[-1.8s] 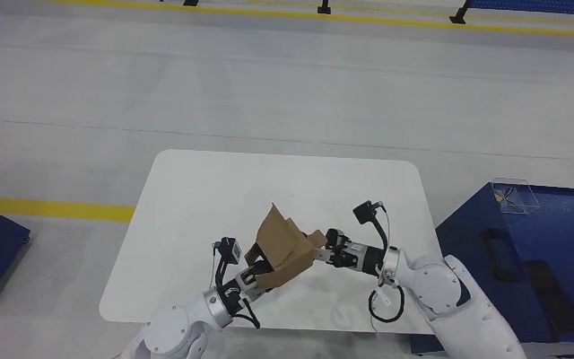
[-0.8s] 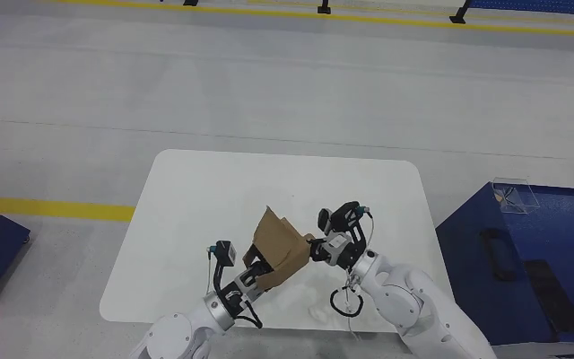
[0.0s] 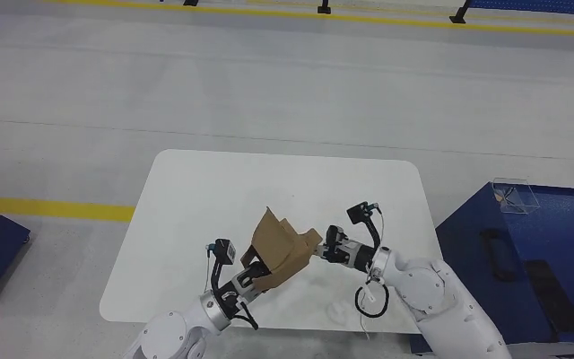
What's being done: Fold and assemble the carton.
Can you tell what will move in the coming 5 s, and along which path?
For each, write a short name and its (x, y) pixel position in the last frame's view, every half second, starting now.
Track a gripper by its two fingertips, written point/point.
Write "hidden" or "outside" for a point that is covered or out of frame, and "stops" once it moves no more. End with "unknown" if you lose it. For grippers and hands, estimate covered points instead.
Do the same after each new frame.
brown cardboard carton: (279, 251) (285, 256) (287, 258) (289, 257) (288, 257) (290, 251) (292, 243) (288, 258) (285, 271) stops
robot's left gripper: (288, 254)/(288, 254) (296, 260)/(296, 260) (297, 263)/(297, 263) (298, 263)/(298, 263) (298, 262)/(298, 262) (300, 260)/(300, 260) (292, 241)/(292, 241) (283, 275)/(283, 274) (301, 296)/(288, 271) (293, 292)/(282, 234) (270, 293)/(271, 235)
robot's right gripper: (303, 247)/(327, 234) (314, 242)/(325, 232) (308, 249)/(323, 236) (306, 249)/(321, 236) (309, 250)/(323, 240) (312, 240)/(323, 233) (350, 206)/(356, 211) (341, 213)/(347, 218) (339, 214)/(346, 219) (340, 212)/(348, 218) (332, 210)/(343, 217)

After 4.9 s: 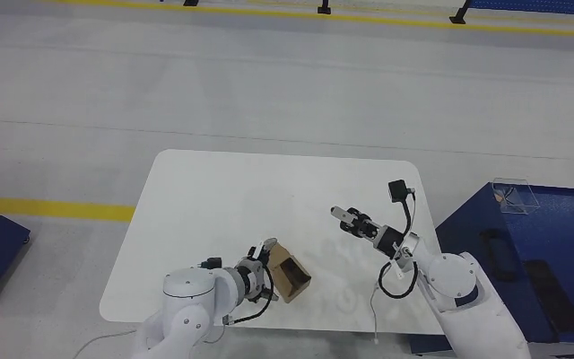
brown cardboard carton: (285, 272) (285, 272) (285, 272) (285, 272) (286, 271) (288, 270) (288, 270) (288, 270) (290, 267) (285, 258) (274, 256)
robot's left gripper: (272, 294)/(273, 235) (241, 295)/(262, 248) (251, 305)/(285, 267) (246, 312)/(282, 274) (248, 307)/(285, 271) (243, 297)/(274, 256) (252, 272)/(273, 233) (257, 269)/(265, 237) (271, 251)/(271, 250) (267, 244)/(267, 243) (254, 247)/(254, 247)
robot's right gripper: (332, 210)/(343, 217) (311, 234)/(347, 225) (301, 265)/(338, 243) (296, 271)/(332, 247) (298, 268)/(334, 244) (314, 249)/(351, 230) (315, 249)/(352, 231) (315, 249)/(352, 231) (315, 249)/(352, 231) (317, 244)/(354, 228) (319, 241)/(356, 226)

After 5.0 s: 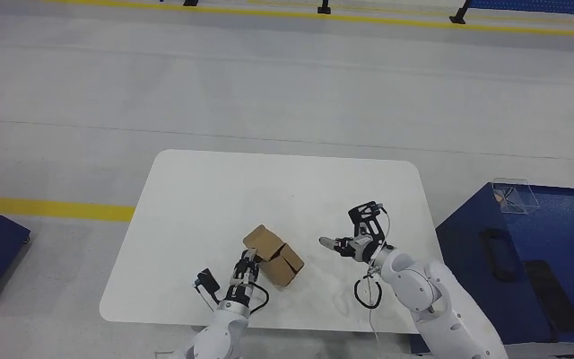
brown cardboard carton: (274, 256) (268, 260) (276, 265) (279, 267) (279, 260) (279, 261) (280, 262) (280, 261) (280, 259) (281, 257) (284, 253)
robot's left gripper: (254, 247)/(254, 247) (246, 257)/(246, 257) (258, 268)/(253, 265) (262, 268)/(236, 258) (263, 256)/(237, 259) (253, 252)/(227, 258) (240, 252)/(237, 248) (246, 261)/(250, 242) (252, 251)/(248, 242) (259, 245)/(253, 242) (262, 232)/(253, 233)
robot's right gripper: (319, 241)/(356, 226) (328, 233)/(365, 223) (327, 238)/(364, 227) (327, 239)/(364, 228) stops

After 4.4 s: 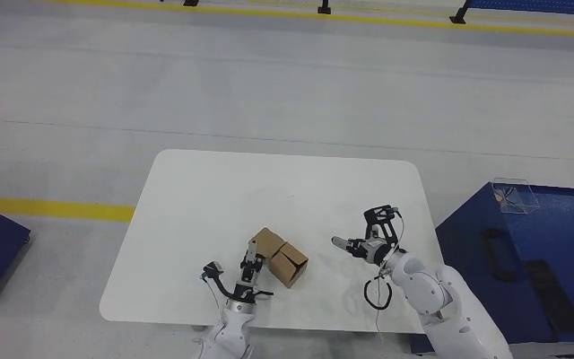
brown cardboard carton: (280, 258) (284, 254) (287, 250) (288, 251) (288, 251) (288, 251) (288, 251) (288, 250) (287, 245) (286, 241) (280, 239)
robot's left gripper: (258, 246)/(252, 242) (261, 233)/(251, 233) (268, 235)/(263, 242) (261, 235)/(258, 242) (262, 233)/(266, 238) (246, 231)/(259, 200) (262, 240)/(274, 220) (273, 231)/(274, 230) (278, 225)/(278, 225) (266, 225)/(266, 225) (258, 226)/(257, 225)
robot's right gripper: (331, 240)/(367, 230) (331, 240)/(367, 230) (331, 240)/(367, 230) (330, 241)/(367, 230) (330, 241)/(367, 232) (330, 241)/(367, 232) (330, 241)/(367, 232) (330, 241)/(367, 232) (339, 230)/(374, 224) (334, 230)/(369, 226) (333, 229)/(367, 227)

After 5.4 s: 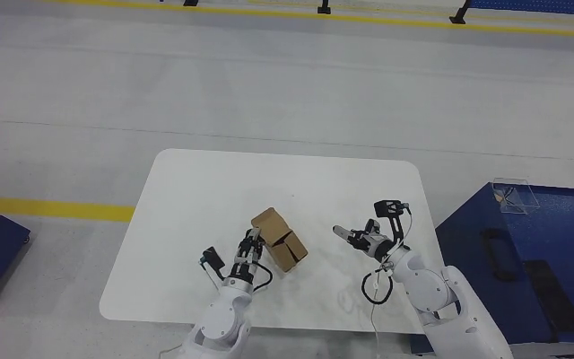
brown cardboard carton: (280, 240) (269, 263) (262, 264) (265, 263) stops
robot's left gripper: (257, 226)/(257, 226) (244, 264)/(243, 264) (240, 271)/(240, 271) (249, 276)/(226, 266) (249, 280)/(217, 269) (237, 271)/(223, 265) (243, 266)/(243, 261) (243, 277)/(270, 262) (242, 276)/(261, 254) (238, 274)/(247, 251) (240, 267)/(242, 253)

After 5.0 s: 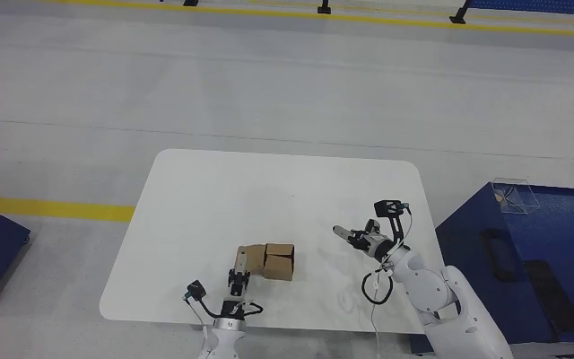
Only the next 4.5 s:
brown cardboard carton: (266, 261) (272, 258) (278, 256) (285, 257) stops
robot's left gripper: (240, 267)/(242, 253) (242, 259)/(240, 254) (249, 254)/(246, 259) (266, 253)/(272, 265) (280, 258)/(300, 272) (267, 241)/(297, 246) (272, 239)/(310, 240) (258, 239)/(295, 235) (264, 248)/(297, 245) (250, 247)/(281, 238)
robot's right gripper: (333, 229)/(367, 227) (333, 229)/(367, 227) (333, 229)/(367, 227) (334, 234)/(372, 232) (329, 236)/(367, 233) (336, 232)/(377, 231) (334, 236)/(375, 235) (334, 234)/(374, 235) (335, 230)/(375, 236) (314, 241)/(355, 242)

